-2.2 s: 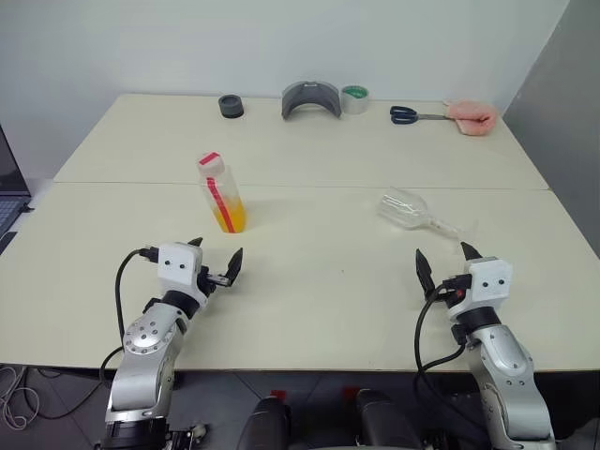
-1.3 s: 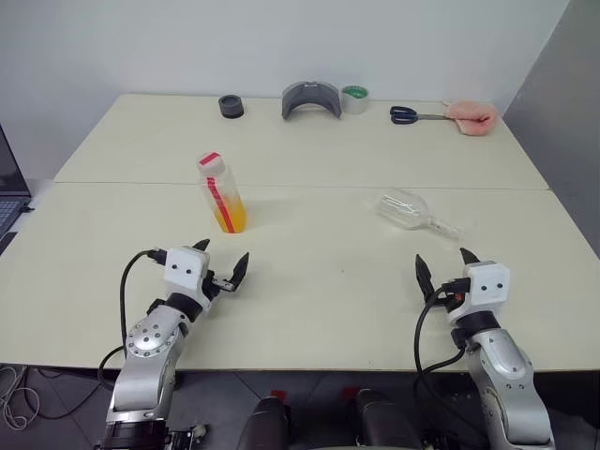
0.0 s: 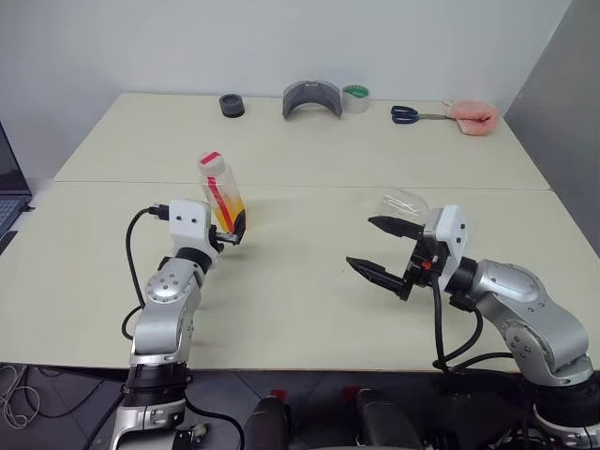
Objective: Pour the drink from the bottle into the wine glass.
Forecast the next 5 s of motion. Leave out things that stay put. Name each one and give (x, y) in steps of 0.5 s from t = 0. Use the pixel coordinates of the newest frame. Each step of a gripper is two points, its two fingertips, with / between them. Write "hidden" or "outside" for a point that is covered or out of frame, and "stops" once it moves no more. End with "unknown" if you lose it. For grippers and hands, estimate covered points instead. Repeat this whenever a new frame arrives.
clear bottle of orange drink: (222, 195) (222, 195) (222, 195) (222, 195) (246, 202) (275, 212) (322, 231) (331, 236) stops
bottle cap with red stripe: (211, 162) (211, 162) (211, 162) (211, 162) (237, 169) (268, 178) (323, 198) (334, 206) stops
left gripper: (201, 203)/(244, 209) (202, 188)/(246, 193) (202, 178)/(247, 182) (202, 168)/(247, 172) (232, 174)/(268, 181) (266, 182)/(294, 192) (336, 206)/(348, 222) (349, 214)/(357, 233) stops
right gripper: (346, 258)/(367, 219) (343, 253)/(365, 214) (342, 252)/(364, 212) (340, 250)/(363, 211) (343, 240)/(367, 200) (347, 227)/(372, 187) (320, 222)/(347, 179) (308, 215)/(338, 178) (306, 209)/(331, 179) (307, 205)/(325, 182) (310, 210)/(323, 189)

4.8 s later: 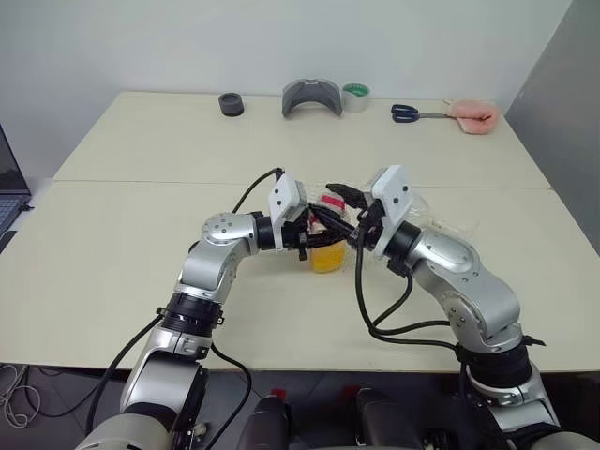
right gripper: (308, 204)/(325, 186) (312, 219)/(321, 195) (309, 215)/(329, 188) (307, 210)/(338, 180) (305, 205)/(336, 176) (308, 196)/(329, 178) (310, 214)/(315, 187) (316, 206)/(345, 168) (309, 200)/(334, 170) (306, 193)/(325, 173) (310, 213)/(315, 187)

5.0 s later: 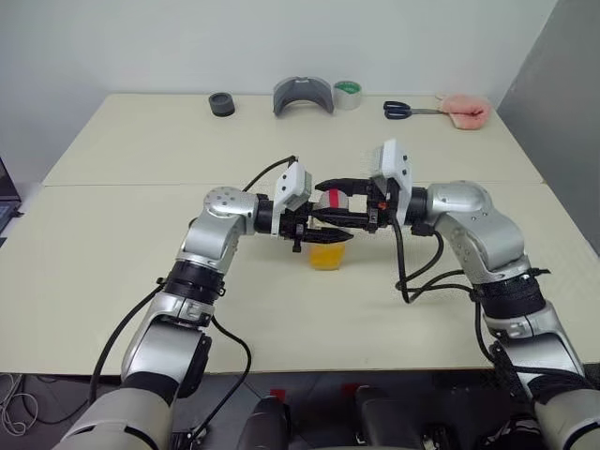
left gripper: (351, 217)/(354, 236) (344, 213)/(349, 232) (347, 212)/(352, 231) (348, 210)/(352, 229) stops
right gripper: (310, 213)/(315, 187) (310, 217)/(327, 172) (311, 202)/(340, 162) (317, 202)/(347, 165) (322, 202)/(351, 165) (323, 203)/(353, 165) (330, 202)/(360, 164) (333, 201)/(363, 164) (332, 204)/(362, 166) (329, 204)/(359, 167) (323, 204)/(353, 166)

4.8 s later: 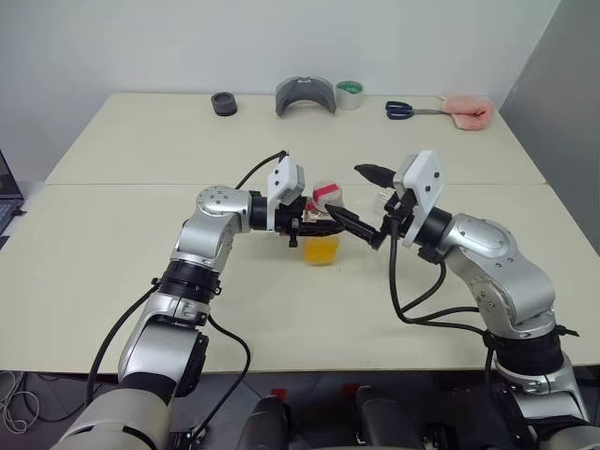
bottle cap with red stripe: (327, 194) (328, 194) (328, 195) (329, 196) (330, 195) (331, 193) (332, 190) (334, 188) (377, 183) (457, 268) (468, 282)
right gripper: (324, 204)/(354, 167) (322, 202)/(352, 166) (321, 207)/(349, 170) (321, 211)/(346, 174) (318, 211)/(342, 174) (313, 205)/(336, 173) (312, 200)/(333, 176) (314, 196)/(337, 174) (355, 191)/(379, 170) (437, 267)/(464, 260) (453, 278)/(491, 272)

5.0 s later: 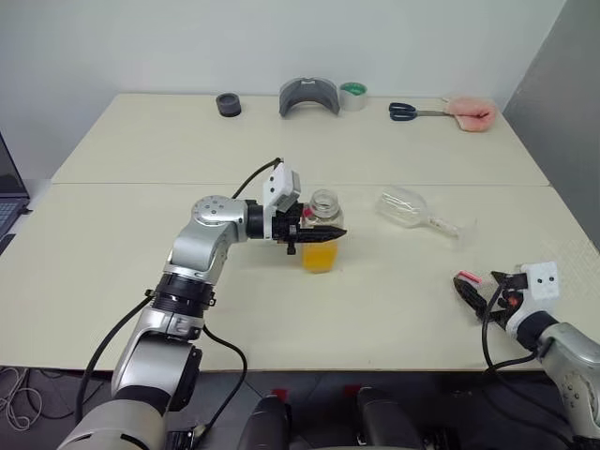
clear bottle of orange drink: (322, 232) (274, 193) (222, 184) (198, 181) (193, 183) stops
left gripper: (342, 214)/(348, 232) (276, 171)/(296, 182) (213, 160)/(239, 166) (182, 163)/(214, 167) (177, 182)/(216, 187) (172, 202)/(217, 206) (180, 230)/(224, 235) (256, 224)/(290, 242) (297, 215)/(326, 241) (316, 214)/(345, 241) (322, 212)/(350, 239)
right gripper: (453, 278)/(491, 272) (392, 244)/(420, 211) (311, 236)/(336, 202) (277, 231)/(300, 198) (275, 229)/(299, 196) (274, 228)/(300, 196) (300, 228)/(328, 198) (386, 229)/(426, 201) (422, 235)/(457, 201) (427, 233)/(448, 198) (428, 223)/(432, 210)

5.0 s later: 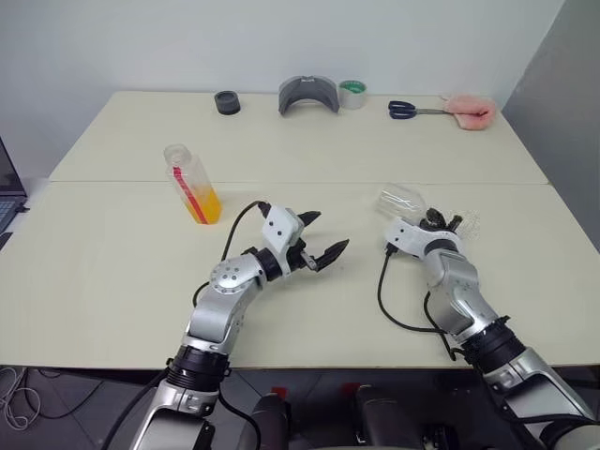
clear bottle of orange drink: (193, 185) (186, 187) (182, 190) (180, 192) (178, 193) (178, 194) (179, 193) (179, 193) (179, 193) (180, 193) (185, 191)
clear wine glass: (422, 210) (393, 182) (361, 185) (355, 194) (350, 203) (316, 201) (295, 195) (296, 193) (297, 193) (298, 193) (302, 194)
left gripper: (322, 212)/(350, 239) (305, 212)/(335, 234) (301, 247)/(322, 278) (288, 242)/(310, 271) (275, 237)/(298, 264) (254, 215)/(281, 242) (233, 205)/(266, 233) (220, 205)/(254, 232) (214, 202)/(248, 228) (209, 204)/(244, 229) (188, 226)/(228, 241)
right gripper: (428, 223)/(432, 210) (395, 200)/(401, 197) (356, 200)/(363, 195) (347, 208)/(355, 204) (338, 216)/(347, 213) (308, 217)/(317, 213) (290, 212)/(298, 208) (290, 210)/(299, 206) (286, 214)/(304, 203) (284, 226)/(316, 202) (316, 255)/(341, 225)

